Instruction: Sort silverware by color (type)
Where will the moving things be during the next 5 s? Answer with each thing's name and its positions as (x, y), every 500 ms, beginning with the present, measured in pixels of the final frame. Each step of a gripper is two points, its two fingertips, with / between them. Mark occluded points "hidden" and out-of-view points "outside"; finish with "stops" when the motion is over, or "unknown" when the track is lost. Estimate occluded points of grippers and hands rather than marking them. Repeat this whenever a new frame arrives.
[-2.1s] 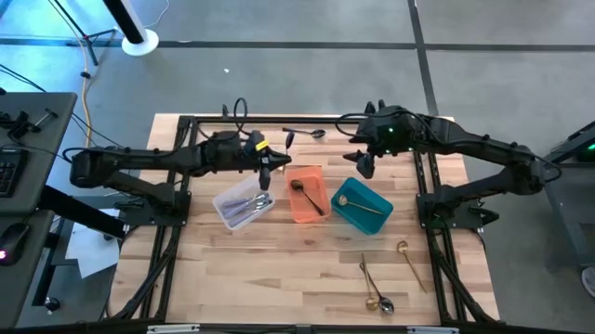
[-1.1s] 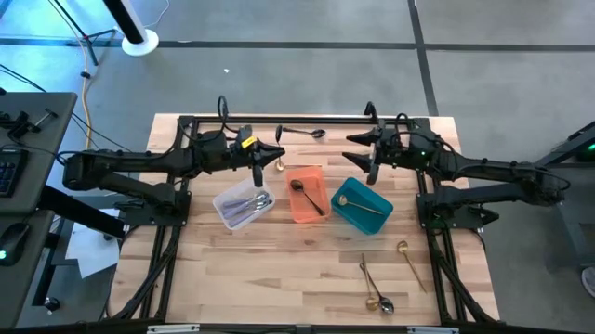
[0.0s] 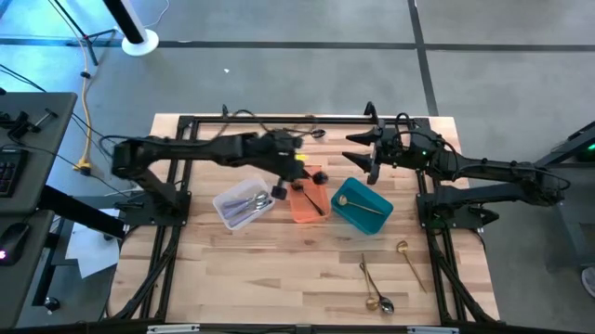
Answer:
black spoon: (306, 174) (309, 191) (305, 197) stops
robot's left gripper: (308, 177)/(308, 177) (310, 186)/(310, 186) (305, 192)/(305, 192) (303, 196)/(302, 196) (304, 193)/(302, 195) (303, 193)/(300, 195) (303, 192)/(299, 196) (302, 191)/(297, 195) (304, 185)/(299, 190) (285, 157)/(285, 158) (267, 151)/(267, 151)

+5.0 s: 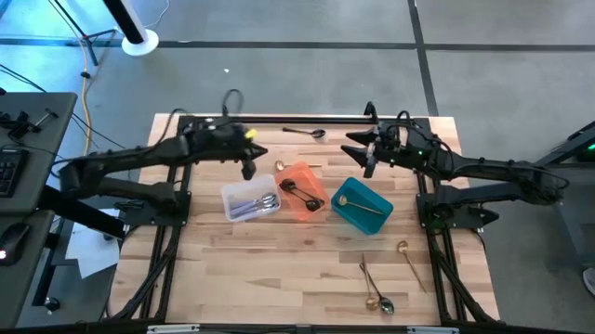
gold spoon: (410, 263) (410, 263) (410, 263) (410, 263) (410, 263) (410, 263) (410, 263) (410, 263) hidden (396, 283) (354, 236)
robot's left gripper: (267, 151)/(267, 151) (247, 125)/(247, 125) stops
robot's right gripper: (341, 146)/(346, 135) (338, 146)/(340, 133) (338, 146)/(340, 133) (341, 198)/(341, 191) (387, 261)/(395, 255) (406, 260)/(419, 255) (404, 261)/(415, 257) (409, 260)/(409, 260) (407, 263)/(407, 263) (398, 280)/(398, 279) (355, 244)/(355, 244)

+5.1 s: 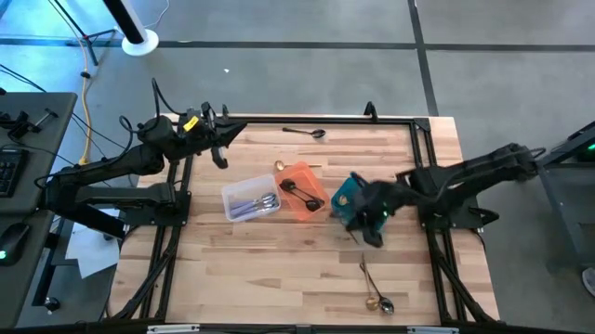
gold spoon: (343, 225) (324, 187) (318, 174) (313, 173) (316, 173) (324, 175) (332, 176) (340, 183) (350, 193) (359, 204) (362, 206)
robot's left gripper: (247, 122)/(247, 122) (247, 123)/(247, 123) (261, 140)/(261, 140) (264, 146)/(264, 146) stops
robot's right gripper: (348, 231)/(348, 231) (322, 187)/(322, 187) (316, 175)/(316, 175) (314, 173)/(314, 173) (309, 172)/(309, 172) (309, 172)/(309, 172) (313, 171)/(313, 171) (353, 187)/(353, 187) (358, 193)/(358, 193) (358, 202)/(358, 202) (362, 205)/(362, 205)

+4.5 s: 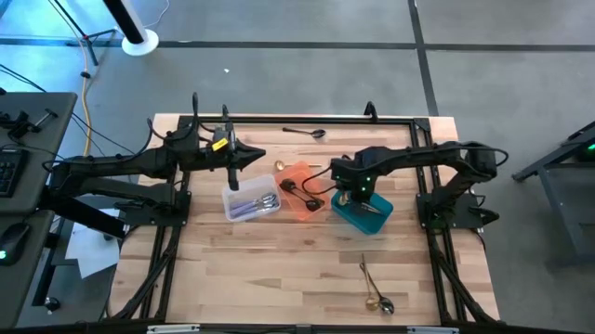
robot's right gripper: (358, 202)/(358, 202) (362, 205)/(362, 205) (358, 207)/(358, 206) (358, 209)/(359, 206) (359, 209)/(362, 203) (363, 204)/(365, 197) (347, 170)/(350, 163) (326, 155)/(328, 146) (323, 157)/(324, 149) (323, 154)/(324, 152) (323, 155)/(323, 155)

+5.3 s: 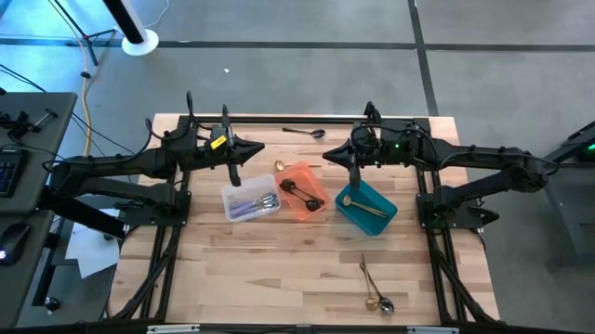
gold spoon: (296, 165) (296, 165) (296, 165) (296, 165) (296, 165) (296, 165) (296, 165) (296, 164) (301, 158) (311, 158) (323, 160)
robot's right gripper: (323, 155)/(323, 155) (317, 147)/(317, 147) (323, 165)/(323, 165) (316, 164)/(316, 164) (314, 164)/(314, 164) (314, 167)/(314, 165) (314, 168)/(314, 161) (319, 166)/(319, 163) (325, 166)/(325, 166) (334, 167)/(334, 167) (346, 168)/(346, 167)

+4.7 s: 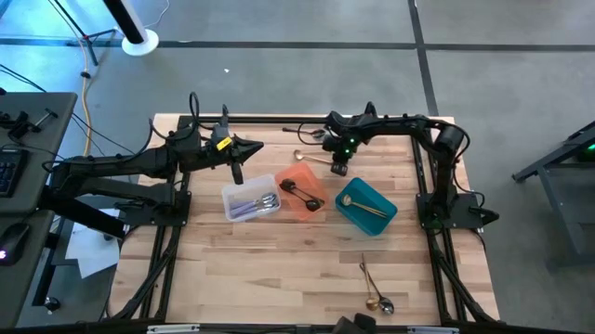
gold spoon: (314, 159) (329, 161) (343, 164) stops
robot's right gripper: (339, 167)/(339, 167) (350, 169)/(350, 169) (368, 173)/(368, 173) (366, 173)/(366, 172) (365, 175)/(367, 170) (366, 173)/(368, 168) (368, 167)/(370, 161) (354, 150)/(357, 145) (341, 149)/(344, 144) (342, 158)/(346, 154) (339, 161)/(342, 156)

